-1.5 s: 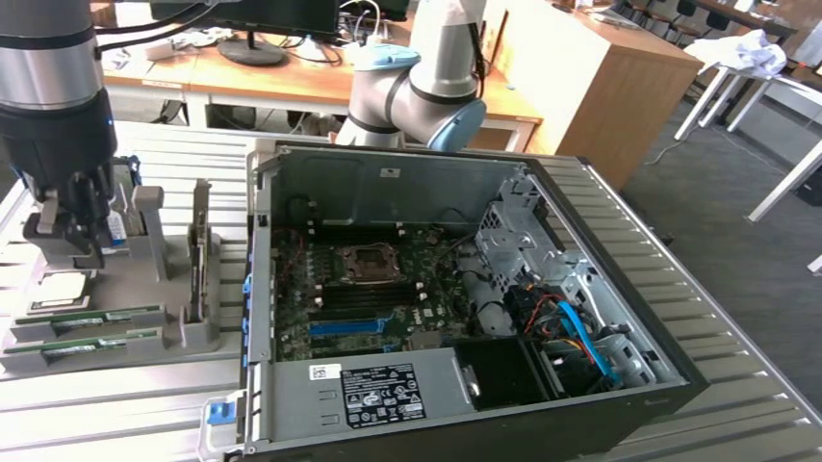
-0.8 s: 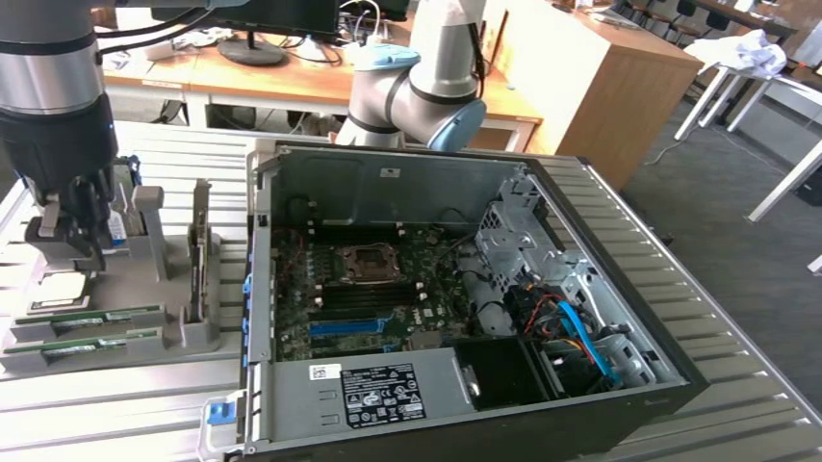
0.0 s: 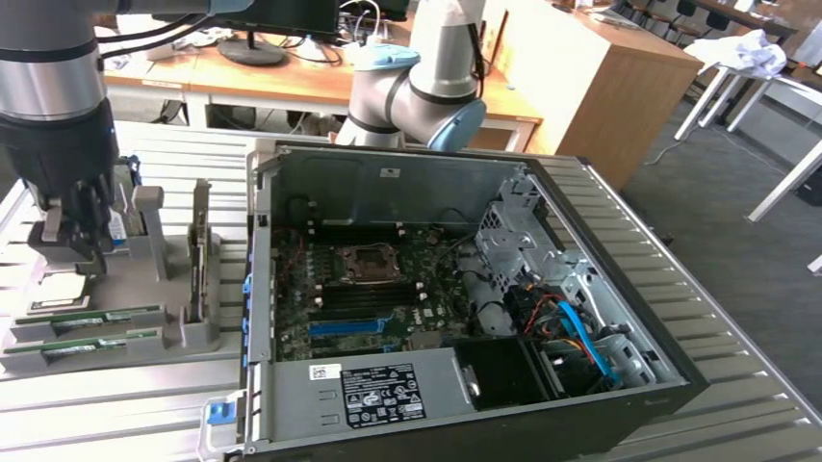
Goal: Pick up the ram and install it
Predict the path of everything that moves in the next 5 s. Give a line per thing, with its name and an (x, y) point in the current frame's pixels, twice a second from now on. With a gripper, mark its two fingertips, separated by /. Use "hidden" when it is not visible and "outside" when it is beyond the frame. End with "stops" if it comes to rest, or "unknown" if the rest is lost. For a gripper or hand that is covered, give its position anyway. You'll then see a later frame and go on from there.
gripper: (102, 255)/(95, 274) (102, 257)/(95, 276) (103, 259)/(96, 278) (103, 261)/(97, 280) (104, 263)/(98, 282) (104, 265)/(98, 285) (104, 268)/(99, 288) (104, 271)/(98, 290) (103, 273)/(97, 293) (100, 275)/(94, 294) (97, 276)/(92, 296)

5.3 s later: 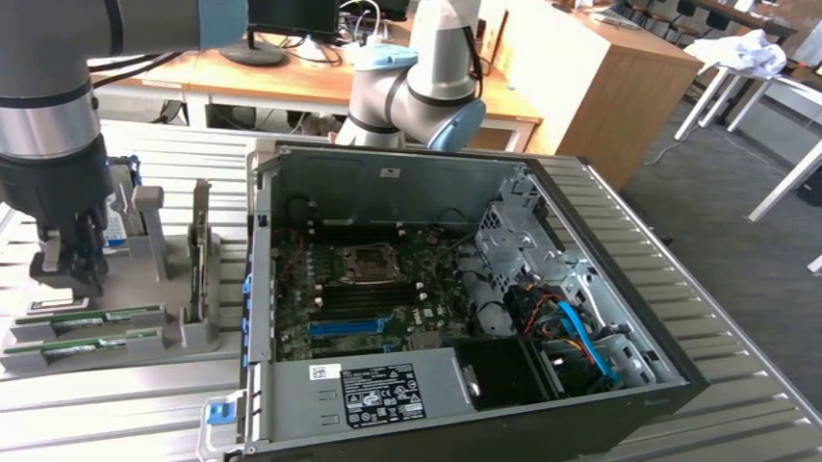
gripper: (96, 278)/(90, 297) (93, 279)/(88, 299) (91, 282)/(86, 302) (91, 285)/(85, 305) (90, 288)/(86, 308) (89, 290)/(87, 310) (88, 292)/(86, 312) (88, 294)/(86, 314) (88, 295)/(86, 315) stops

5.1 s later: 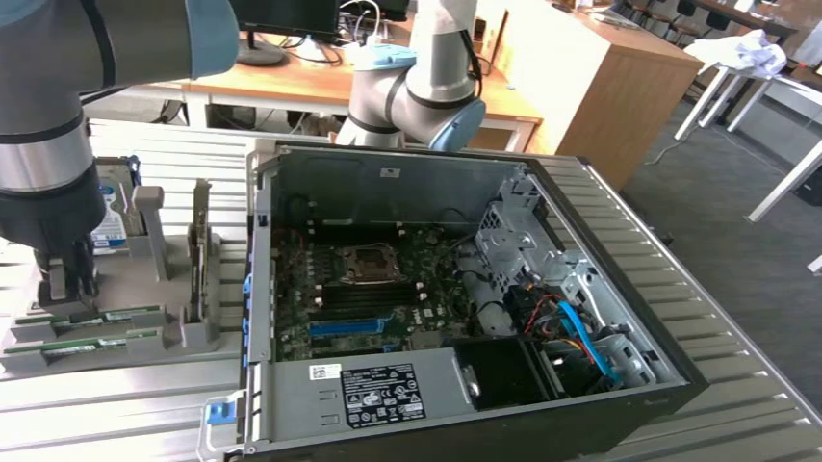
gripper: (87, 302)/(86, 322) (86, 306)/(85, 326) (85, 309)/(85, 329) (84, 312)/(84, 332) (84, 313)/(84, 334) (85, 315)/(85, 335) (85, 317)/(85, 338) (86, 320)/(86, 340) (88, 323)/(87, 343) stops

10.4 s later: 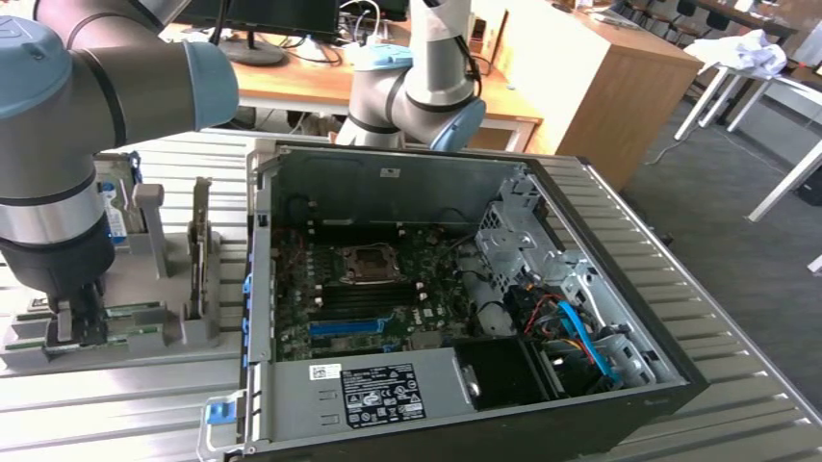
gripper: (96, 341)/(96, 343) (96, 341)/(96, 343) (96, 342)/(96, 344) (96, 341)/(95, 343) (94, 339)/(94, 341) (93, 337)/(93, 339) (92, 334)/(91, 336) (91, 333)/(90, 335) (90, 330)/(89, 332) stops

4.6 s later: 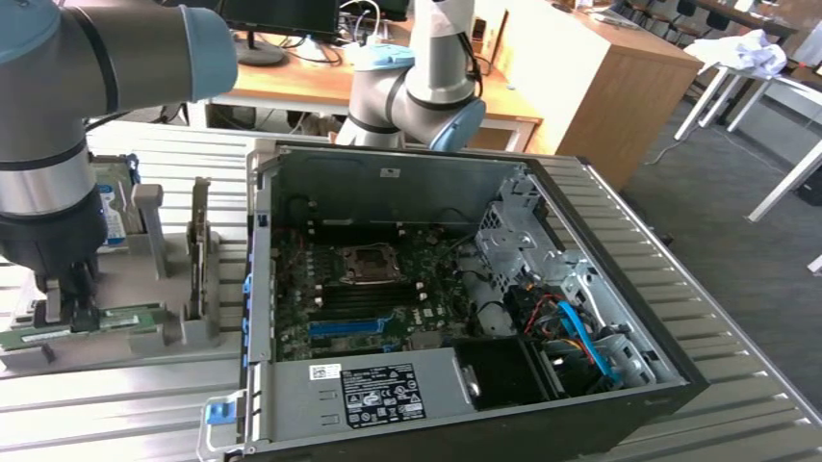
green RAM stick: (76, 329) (75, 327) (74, 325) (73, 323) (72, 321) (70, 318) (69, 315) (67, 312) (66, 310) stops
gripper: (88, 327)/(88, 329) (87, 325)/(87, 327) (86, 323)/(85, 325) (84, 320)/(84, 323) (83, 318)/(83, 320) (82, 315)/(82, 317) (81, 312)/(80, 314) (79, 309)/(79, 311) (78, 306)/(78, 308) stops

